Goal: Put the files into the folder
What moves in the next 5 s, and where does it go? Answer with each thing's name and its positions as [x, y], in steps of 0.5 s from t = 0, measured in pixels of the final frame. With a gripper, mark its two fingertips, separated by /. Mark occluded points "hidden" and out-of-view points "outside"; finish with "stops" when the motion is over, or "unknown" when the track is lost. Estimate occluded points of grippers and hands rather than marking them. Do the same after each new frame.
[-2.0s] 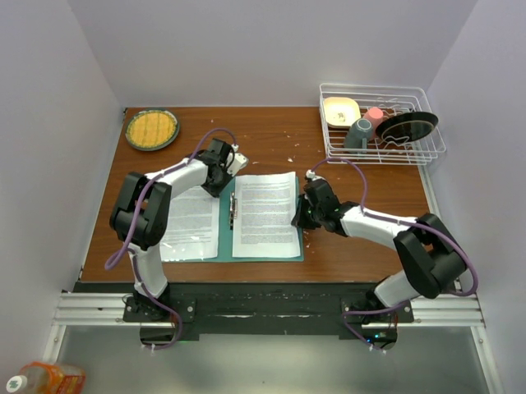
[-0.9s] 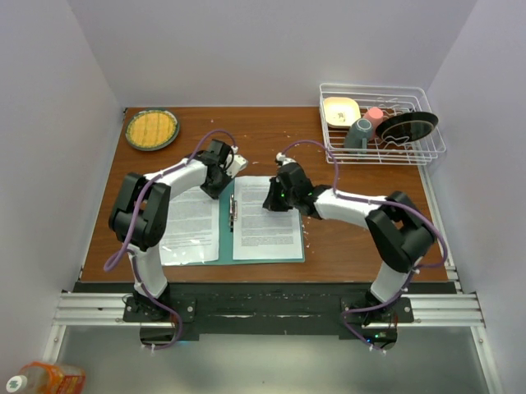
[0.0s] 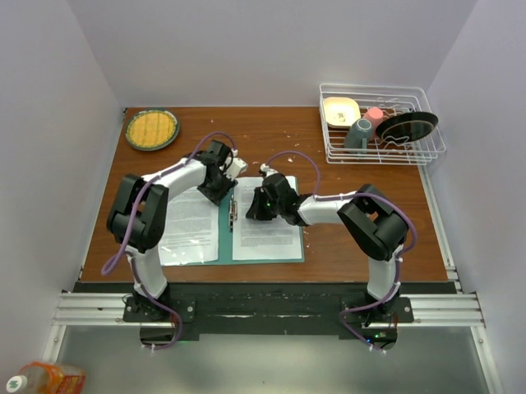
robot's left gripper: [211, 197]/[219, 204] [222, 180]/[234, 188] [229, 191]/[238, 197] [233, 196]/[236, 198] [231, 193]/[234, 195] [227, 198]/[233, 201] [224, 191]/[239, 198] [230, 195]/[233, 197] [231, 195]/[233, 196] [230, 198]/[232, 199] [227, 214]/[230, 216]

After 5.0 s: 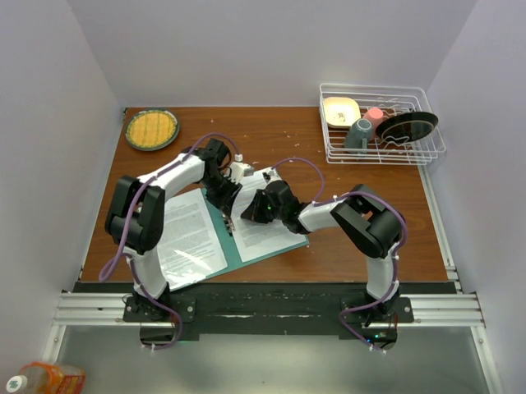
robot's left gripper: [227, 214]/[230, 216] [234, 218]/[237, 220] [220, 188]/[223, 190] [212, 208]/[214, 210] [222, 197]/[224, 199] [228, 192]/[230, 193] [228, 195]/[230, 196] [240, 196]/[241, 197] [239, 202]/[239, 203] stops
robot's right gripper: [244, 218]/[244, 218] [244, 217]/[244, 217] [244, 217]/[244, 217] [245, 218]/[245, 218] [248, 218]/[248, 218] [249, 218]/[249, 218] [249, 217]/[249, 217] [249, 218]/[249, 218] [254, 218]/[254, 218] [249, 212]/[249, 212] [225, 204]/[225, 204]

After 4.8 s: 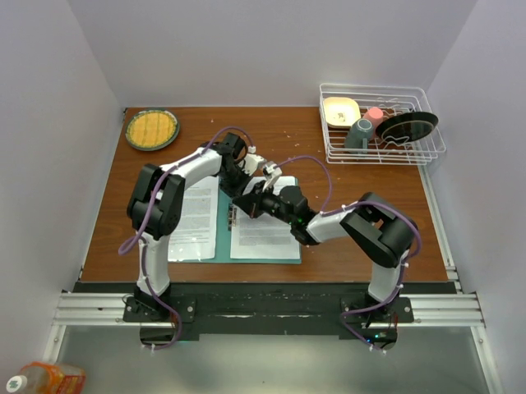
stack of printed sheets: [265, 218] [265, 218] [265, 218] [265, 218] [265, 218] [265, 216] [265, 215] [267, 212] [265, 204] [266, 202] [265, 197]
robot's right gripper: [233, 200]/[233, 200] [221, 212]/[221, 212] [223, 210]/[223, 210] [224, 215]/[224, 215] [224, 218]/[224, 218] [225, 220]/[225, 220] [226, 224]/[226, 224] [225, 230]/[225, 230] [226, 223]/[226, 223] [227, 221]/[227, 221] [233, 223]/[233, 223]

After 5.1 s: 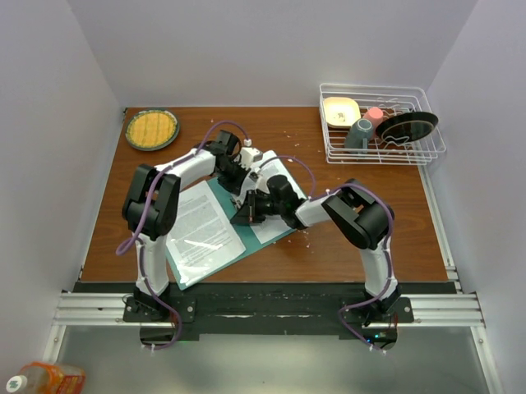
robot's right gripper: [231, 221]/[231, 221] [226, 219]/[226, 219] [220, 208]/[220, 208] [230, 204]/[230, 204] [232, 208]/[232, 208] [234, 211]/[234, 211] [236, 215]/[236, 215] stops

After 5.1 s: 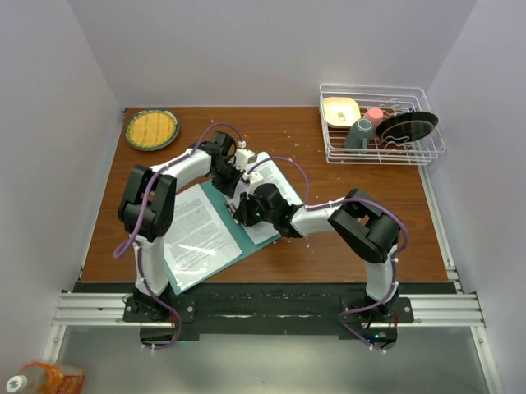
robot's left gripper: [232, 197]/[232, 197] [233, 198]/[233, 198] [234, 198]/[234, 198] [234, 198]/[234, 198] [233, 199]/[233, 199] [233, 199]/[233, 199] [232, 198]/[232, 198] [214, 165]/[225, 172] [175, 193]/[184, 196] [176, 198]/[180, 200] [179, 205]/[182, 207]
robot's right gripper: [236, 218]/[236, 218] [238, 221]/[238, 221] [241, 223]/[241, 223] [241, 224]/[241, 224] [237, 229]/[237, 229] [239, 233]/[239, 233] [244, 238]/[244, 237] [239, 227]/[248, 219] [225, 273]/[233, 251] [209, 292]/[213, 261] [201, 288]/[206, 261]

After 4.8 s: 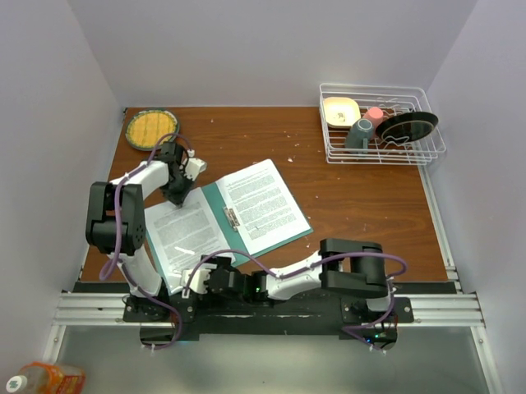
teal folder: [224, 222] [224, 224] [243, 208] [262, 193] [267, 198] [271, 190] [263, 197] [260, 200] [264, 205] stops
stack of printed sheets: [262, 206] [263, 210] [278, 205] [293, 200] [298, 206] [281, 200] hidden hidden hidden hidden hidden
robot's left gripper: [179, 205]/[182, 207] [180, 205]/[183, 207] [177, 185]/[186, 190] [107, 86]/[147, 92] [133, 114]/[165, 119] [136, 119]/[167, 123] [158, 136]/[181, 142] [181, 187]/[193, 192] [208, 211]/[213, 214] [207, 206]/[212, 208] [213, 188]/[218, 190]
robot's right gripper: [202, 290]/[207, 261] [192, 282]/[196, 265] [190, 261]/[190, 261] [215, 222]/[215, 222] [245, 207]/[245, 207] [282, 202]/[282, 202] [283, 216]/[293, 223] [286, 221]/[298, 226] [284, 188]/[284, 188] [295, 182]/[295, 182] [299, 196]/[299, 196]

